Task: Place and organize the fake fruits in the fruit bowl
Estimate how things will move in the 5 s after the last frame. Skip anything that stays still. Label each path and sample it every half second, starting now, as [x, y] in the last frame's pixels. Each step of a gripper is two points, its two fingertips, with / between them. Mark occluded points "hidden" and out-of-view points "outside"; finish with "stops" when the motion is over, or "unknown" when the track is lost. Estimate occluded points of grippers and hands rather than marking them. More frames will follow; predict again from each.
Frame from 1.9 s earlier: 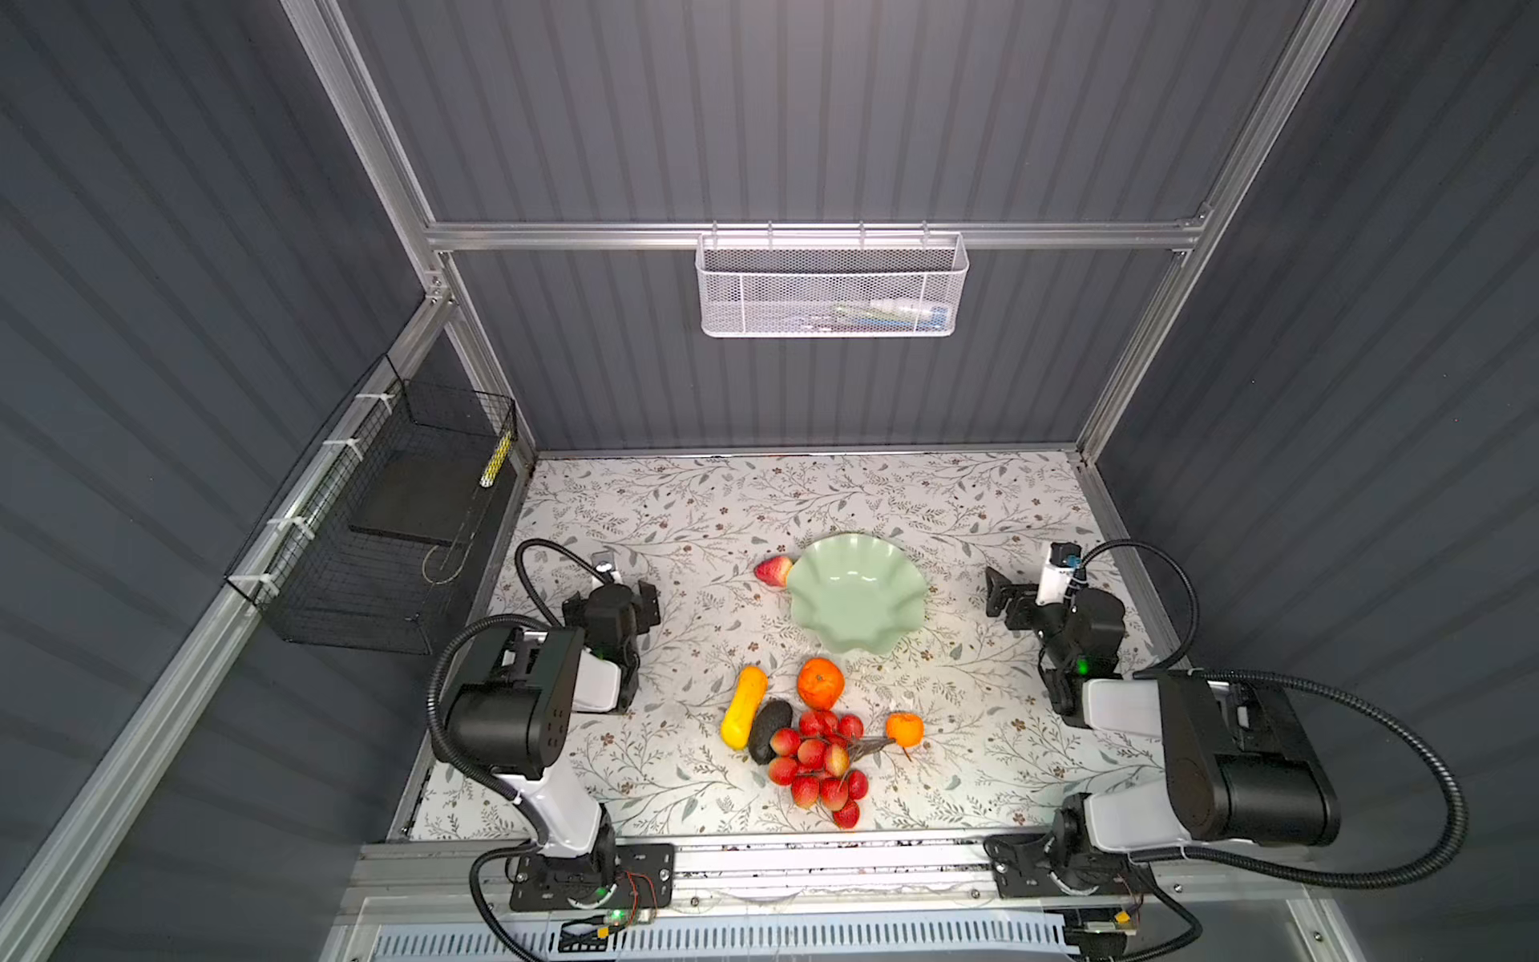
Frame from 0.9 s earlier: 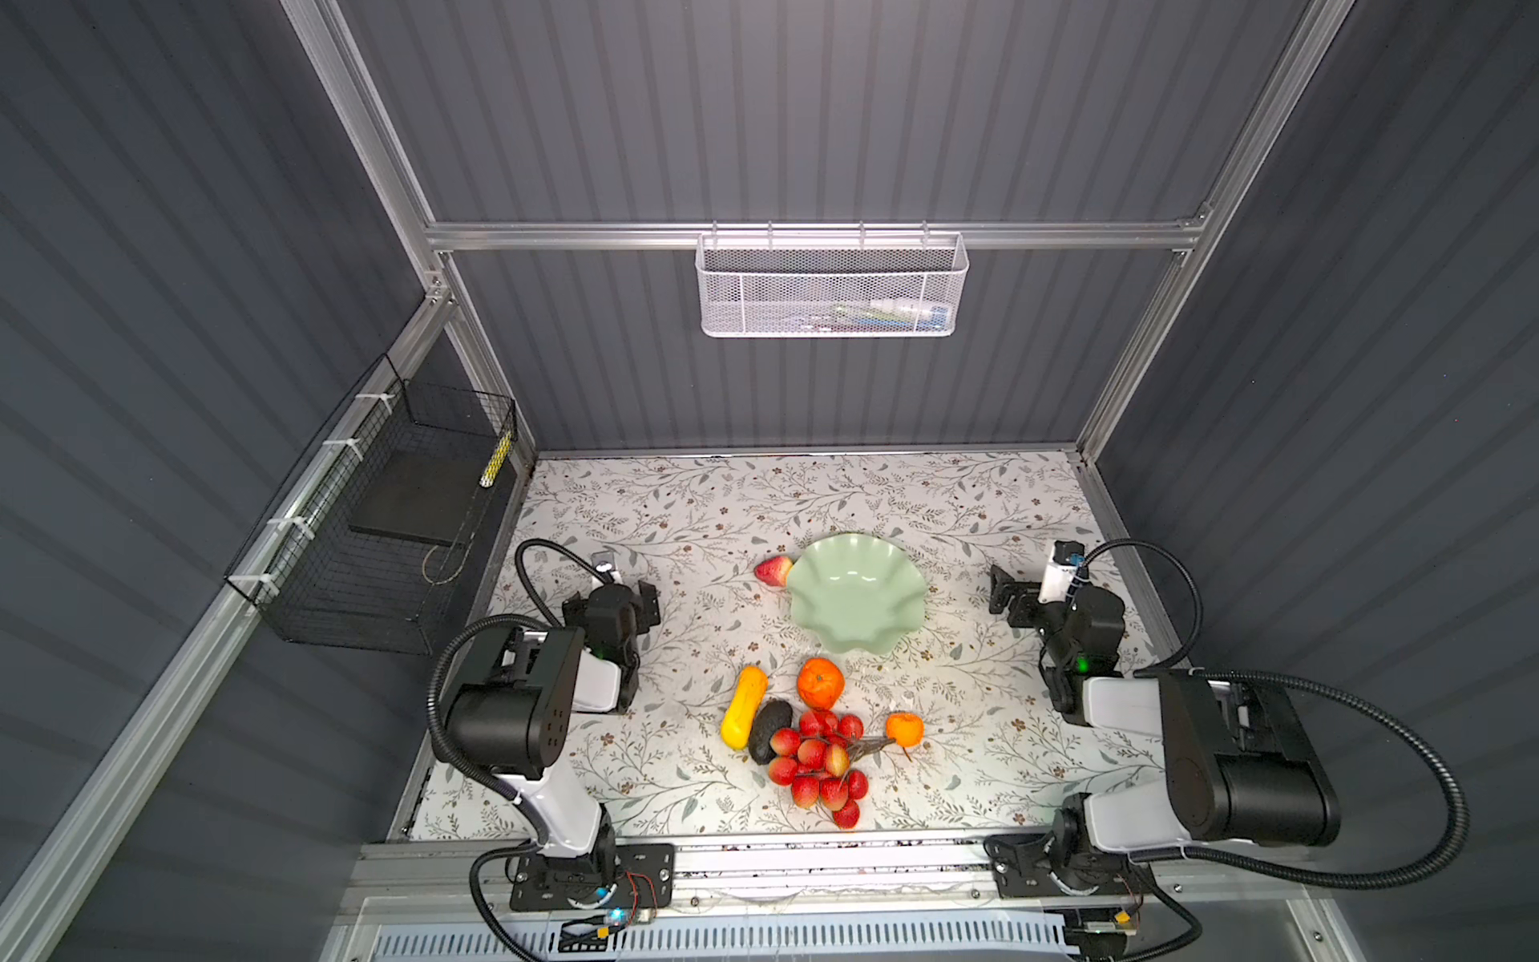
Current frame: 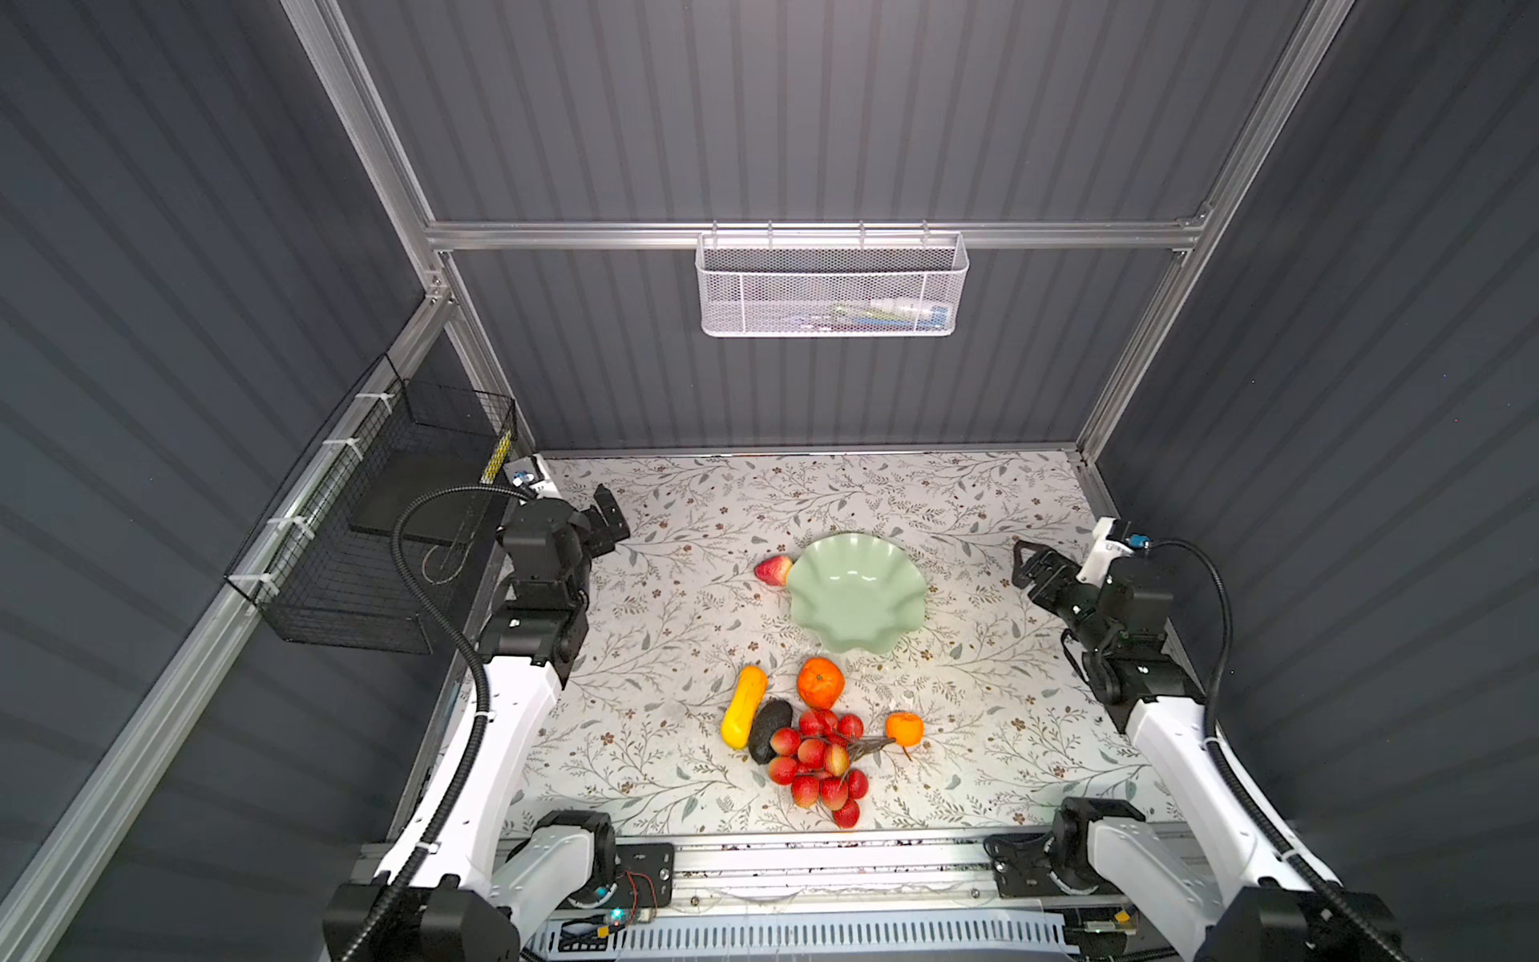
small orange fruit: [904, 729] [904, 729] [904, 729] [911, 720] [907, 652] [876, 589] [853, 580] stops
robot's left gripper: [535, 514]/[603, 490] [582, 536]/[647, 527] [579, 538]/[645, 529] [579, 540]/[645, 532] [584, 541]/[649, 533] [587, 545]/[652, 538] [597, 546]/[660, 540] [637, 541]/[689, 555] [725, 548]/[749, 588] [768, 555]/[780, 596] [777, 564]/[784, 593]
robot's right gripper: [1016, 545]/[1058, 569] [905, 676]/[948, 683] [885, 730]/[926, 736] [887, 727]/[913, 729] [929, 658]/[955, 659] [849, 582]/[873, 579] [835, 580]/[865, 575] [848, 542]/[900, 540] [899, 548]/[954, 551] [921, 552]/[978, 556] [926, 552]/[983, 556]

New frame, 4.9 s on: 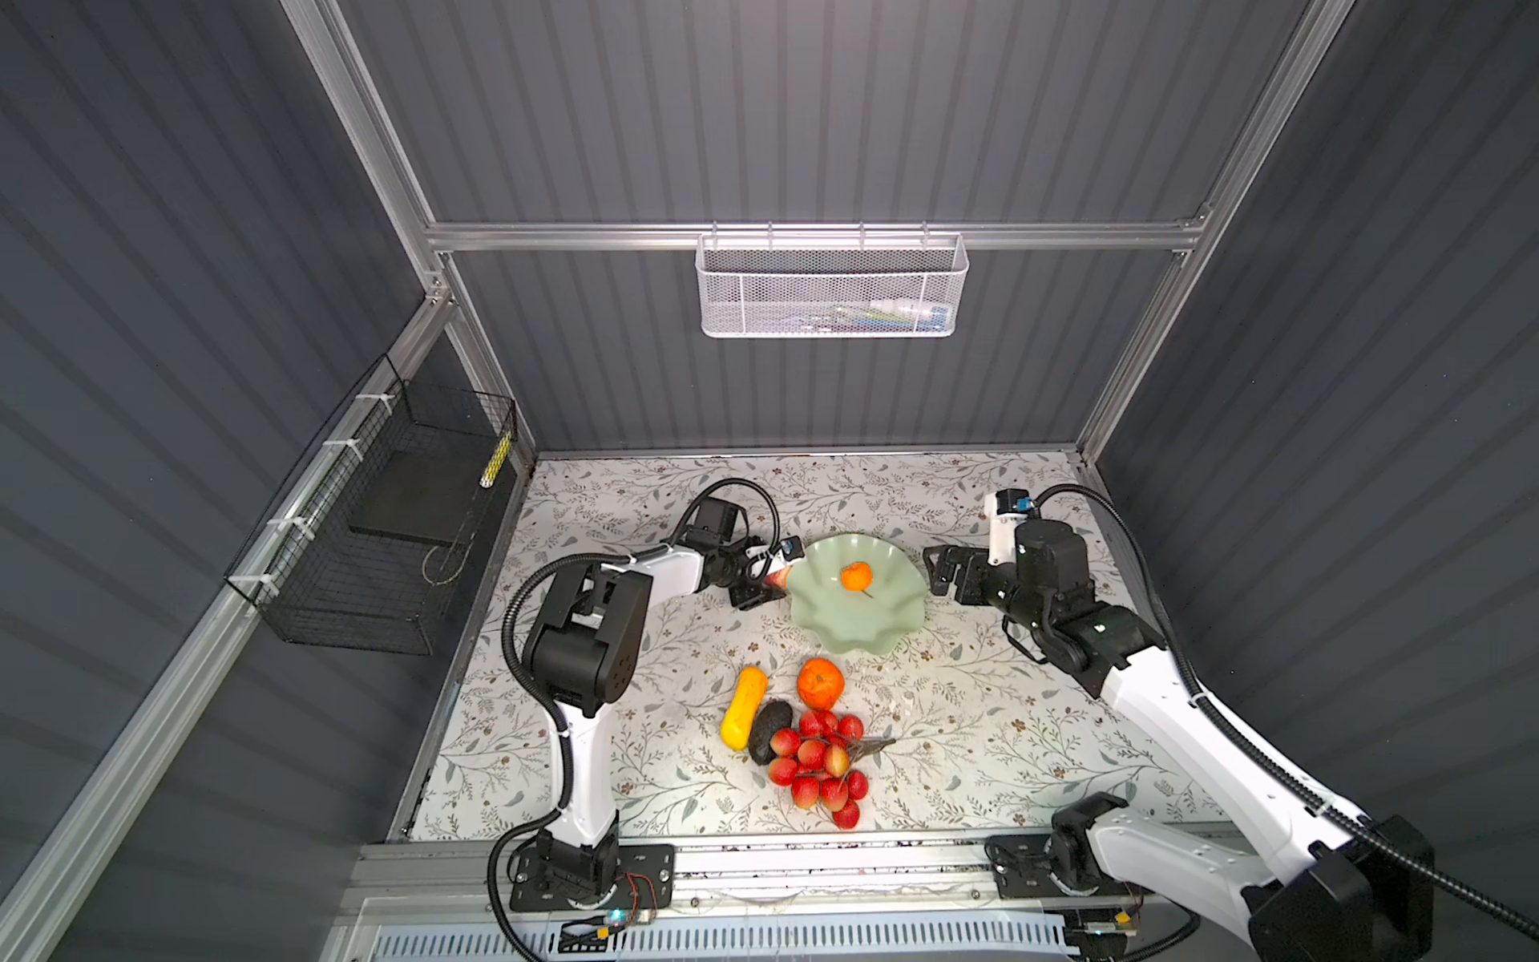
red and yellow peach: [777, 575] [760, 575] [798, 584] [860, 597] stops
long yellow fruit: [743, 707] [743, 707] [743, 707] [743, 707] [743, 707] [743, 707] [743, 707] [743, 707] [743, 707] [751, 685] [771, 629]
robot's left gripper: [776, 562]/[784, 595] [756, 575]/[766, 597] [786, 549]/[800, 575] [856, 588]/[866, 613] [859, 591]/[871, 614] [857, 573]/[884, 620] [838, 467]/[886, 516] [719, 541]/[784, 561] [707, 690]/[762, 696] [730, 696]/[771, 698] [723, 694]/[748, 695]
robot's right gripper: [925, 552]/[983, 556] [927, 551]/[984, 555] [914, 549]/[970, 554] [923, 543]/[979, 549] [930, 546]/[986, 553] [932, 547]/[988, 555] [935, 554]/[991, 562] [916, 560]/[969, 570] [902, 547]/[953, 558] stops

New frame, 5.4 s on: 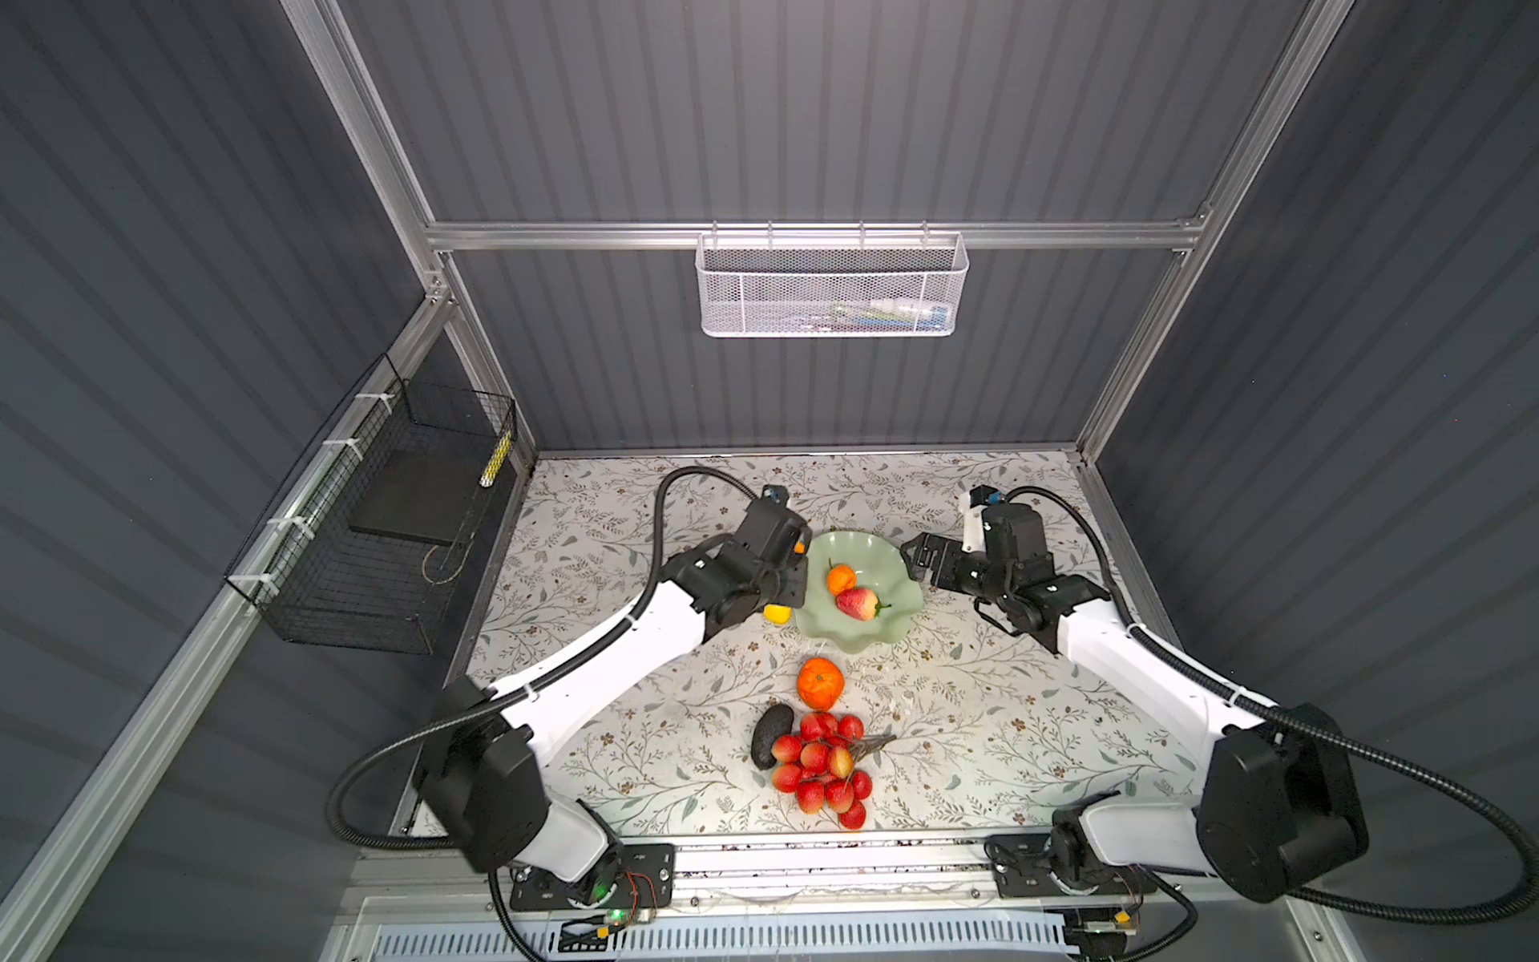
small orange fruit: [839, 580] [850, 580] [861, 580] [870, 580] stops
long yellow fruit: [786, 584] [807, 590] [827, 596] stops
large orange: [820, 683] [820, 683] [820, 683] [820, 683] [820, 683] [818, 688] [812, 687] [805, 688] [827, 622] [856, 539] [857, 550]
robot's left gripper: [775, 569]/[800, 572] [826, 561]/[848, 567] [816, 567]/[846, 573] [785, 532]/[837, 541] [645, 596]/[709, 584] [615, 628]/[678, 604] [612, 629]/[675, 605] [609, 628]/[673, 604] [611, 629]/[675, 606] [617, 630]/[680, 608] [632, 637]/[695, 618]
robot's right gripper: [901, 549]/[952, 561] [910, 549]/[961, 561] [910, 551]/[961, 563] [897, 569]/[947, 577] [824, 666]/[876, 657] [801, 679]/[854, 670] [777, 683]/[829, 672] [783, 687]/[818, 678] [780, 615]/[813, 606] [840, 531]/[873, 528] [839, 543]/[871, 539]

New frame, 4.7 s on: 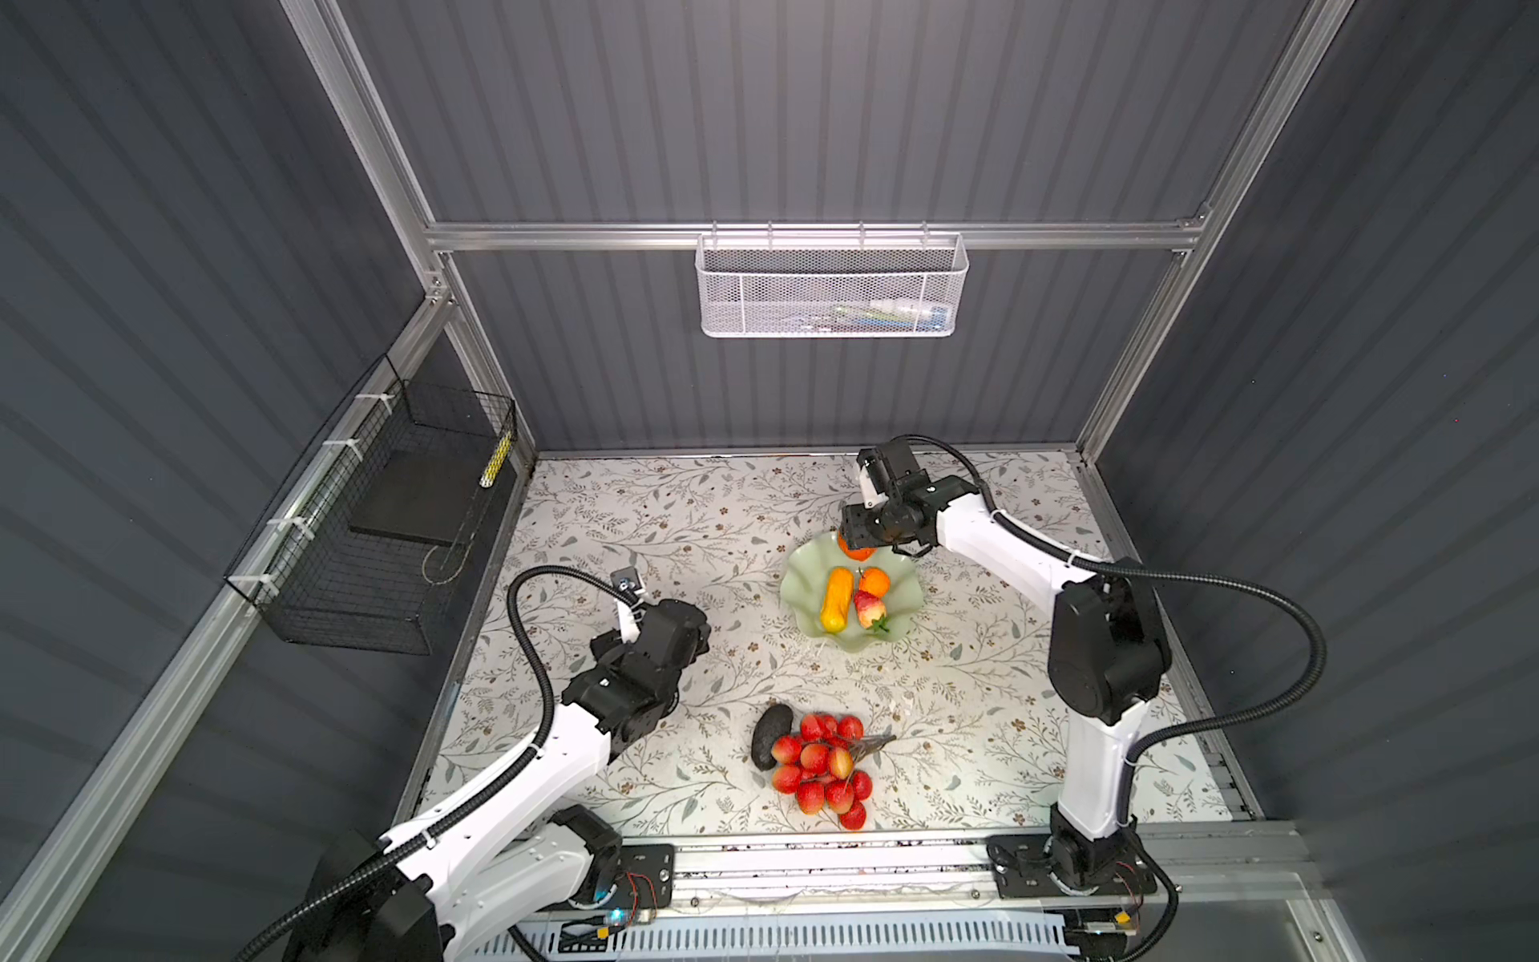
large orange: [856, 539] [857, 555] stops
dark avocado: [769, 734] [769, 734] [769, 734] [769, 734] [765, 736] [779, 673] [794, 606] [808, 572] [815, 576] stops
robot's left gripper: [619, 632]/[683, 611] [648, 642]/[710, 627] [717, 672]/[770, 667] [745, 700]/[794, 701] [762, 714]/[787, 715] [759, 655]/[782, 659] [793, 560]/[815, 565] [806, 558]/[826, 562] [815, 558]/[835, 562] [801, 550]/[848, 555] [740, 507]/[802, 509]
robot's right gripper: [841, 533]/[872, 529] [836, 543]/[874, 538] [846, 511]/[902, 506] [857, 523]/[913, 520] [859, 522]/[914, 520] [859, 521]/[914, 521] [889, 529]/[945, 531] [897, 542]/[952, 546] [895, 555]/[948, 560] [891, 617]/[936, 626] [877, 690]/[909, 706]

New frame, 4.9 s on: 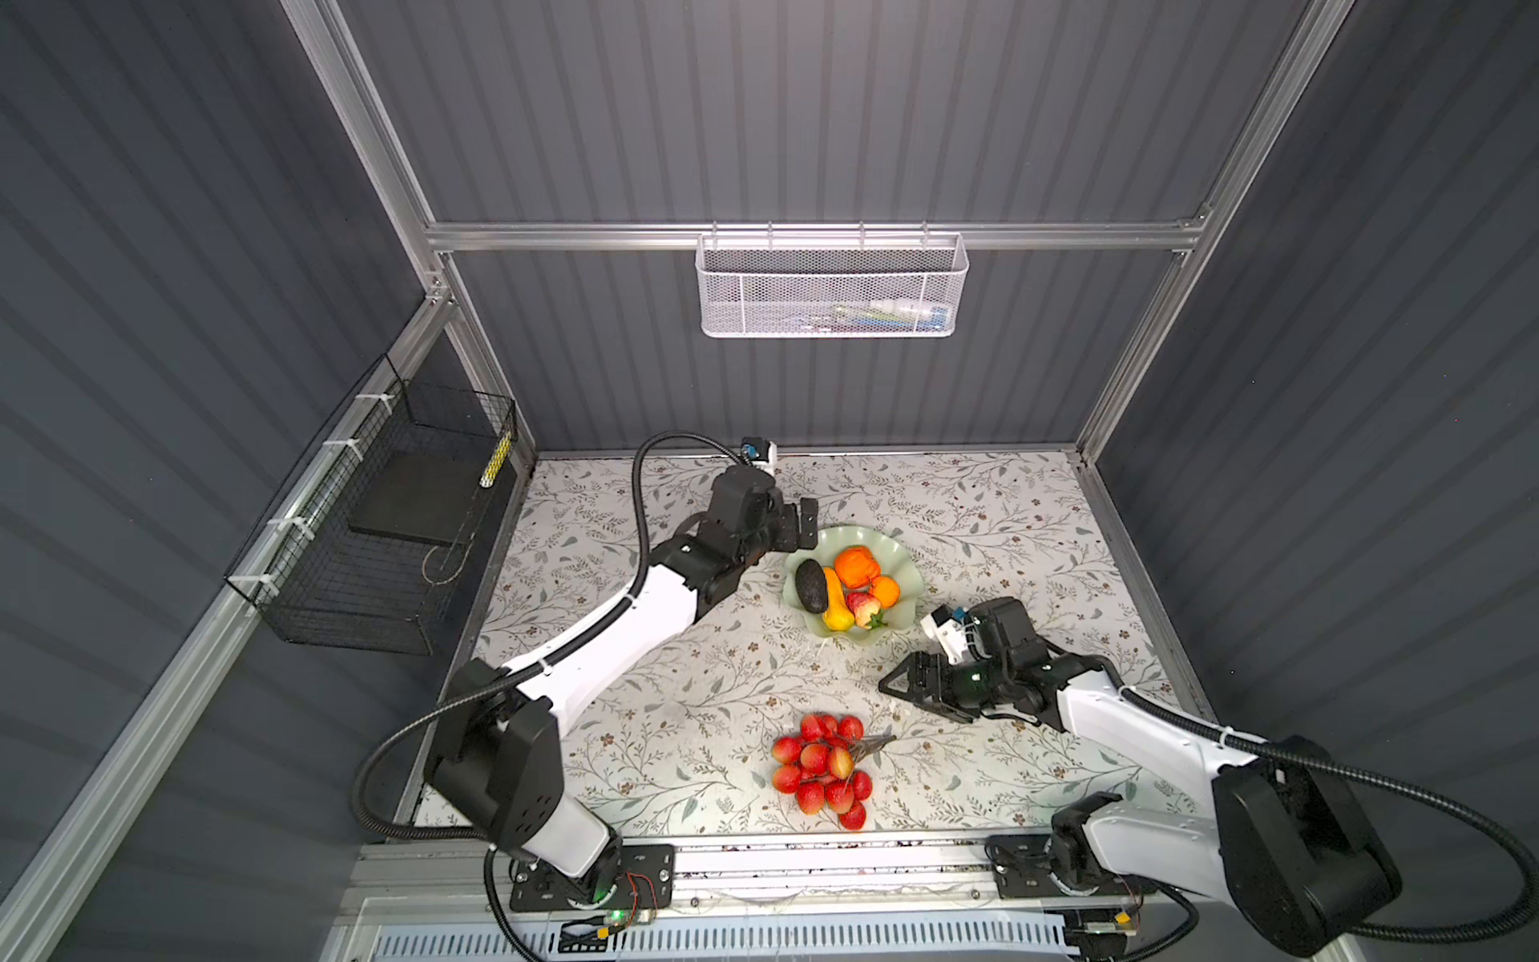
bunch of red fruits: [825, 767] [825, 767] [825, 767] [819, 750] [802, 686] [823, 606] [839, 591] stops
robot's left gripper: [753, 502]/[813, 504] [675, 533]/[742, 528] [666, 537]/[733, 532] [664, 537]/[731, 531] [657, 540]/[725, 533] [658, 546]/[726, 540] [668, 550]/[734, 546] [669, 550]/[735, 547] [631, 564]/[696, 561] [585, 602]/[643, 595] [579, 592]/[637, 581]
robot's right gripper: [880, 687]/[913, 702] [861, 730]/[883, 743] [860, 739]/[871, 748] [849, 706]/[852, 709] [825, 644]/[827, 646] [853, 544]/[855, 547] [871, 553]/[873, 555] [879, 540]/[892, 555] [941, 521]/[985, 536] [1014, 580]/[1074, 596] [1010, 568]/[1069, 580]

